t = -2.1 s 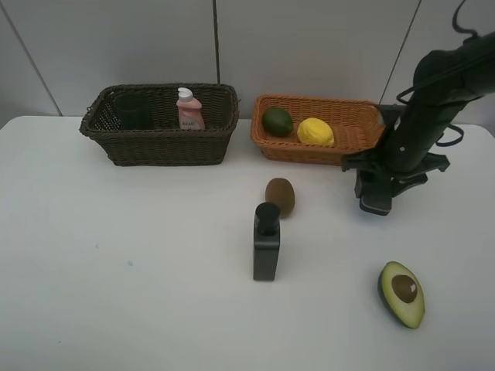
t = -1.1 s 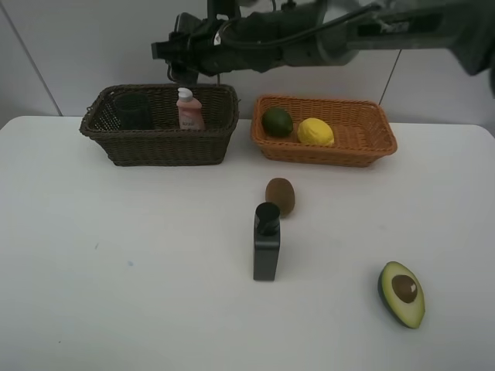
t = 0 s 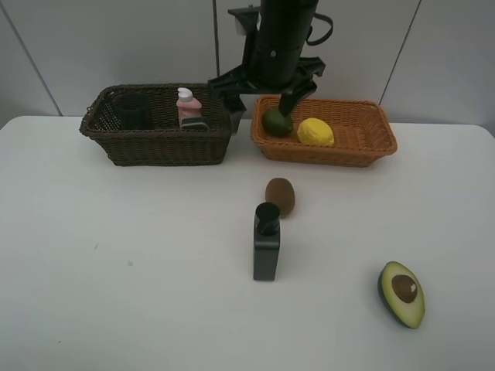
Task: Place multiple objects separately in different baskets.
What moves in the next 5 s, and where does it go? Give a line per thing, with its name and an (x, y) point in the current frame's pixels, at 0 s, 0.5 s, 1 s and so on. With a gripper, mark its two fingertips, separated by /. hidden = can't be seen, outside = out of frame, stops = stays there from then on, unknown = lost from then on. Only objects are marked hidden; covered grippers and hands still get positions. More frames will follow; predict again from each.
brown kiwi: (280, 197) (280, 197) (283, 198) (288, 200) (285, 202) (293, 139) (336, 125) (358, 135) (353, 137) stops
black robot gripper: (234, 131)/(284, 115) (247, 181)/(294, 161) (254, 208)/(298, 188) (262, 215)/(302, 197) (263, 216)/(296, 199) (276, 151)/(308, 137) (318, 122)/(356, 115) (352, 123)/(398, 121) (381, 146)/(439, 149) (414, 195)/(486, 205) (414, 259)/(485, 271)

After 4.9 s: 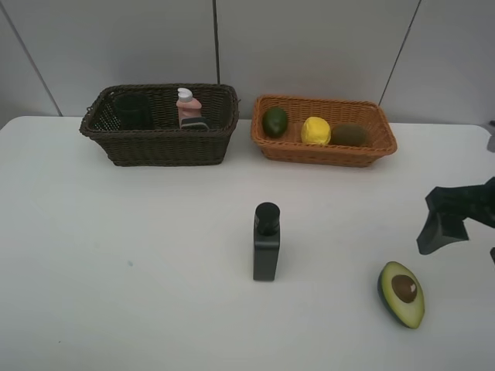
avocado half: (401, 294) (401, 294) (401, 294) (401, 294) (402, 294) (403, 295) (406, 281) (408, 245) (393, 198) (367, 145) (357, 124)
black robot gripper: (422, 254)/(493, 265) (389, 276)/(453, 291) (387, 284)/(450, 299) (384, 291)/(446, 307) (379, 291)/(442, 307) (375, 294)/(436, 311) (375, 284)/(432, 299) (380, 248)/(429, 257) (368, 201)/(411, 206) (348, 148)/(385, 150) (336, 118)/(377, 115)

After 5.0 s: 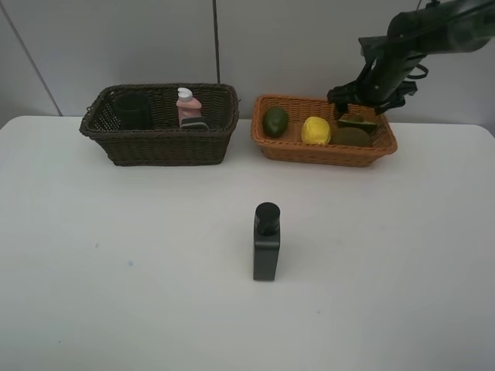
black rectangular bottle: (266, 243) (266, 243) (266, 243) (266, 243) (266, 243) (266, 243) (267, 243) (269, 239) (262, 201) (242, 154) (223, 108)
black robot gripper: (336, 118)/(377, 115) (338, 121)/(389, 124) (256, 177)/(324, 174) (250, 200)/(317, 195) (245, 223)/(310, 216) (239, 246)/(303, 236) (239, 253)/(296, 243) (254, 247)/(284, 242) (249, 209)/(280, 202) (232, 162)/(258, 157) (216, 115)/(236, 112)

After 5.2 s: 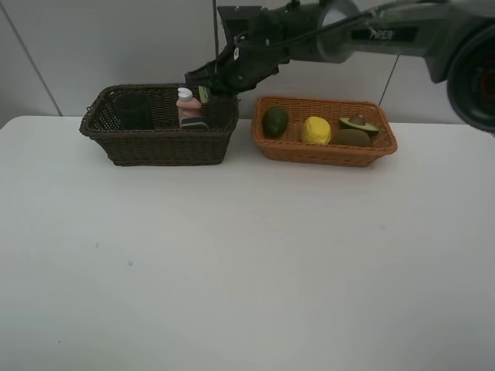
black rectangular bottle: (217, 93) (202, 109) (166, 126) stops
dark green cup: (133, 114) (131, 112) (126, 107) stops
black robot gripper: (210, 100)/(229, 97) (219, 86)/(252, 82) (247, 51)/(297, 43) (350, 80)/(392, 78) (453, 110)/(487, 113) outside outside outside outside outside outside

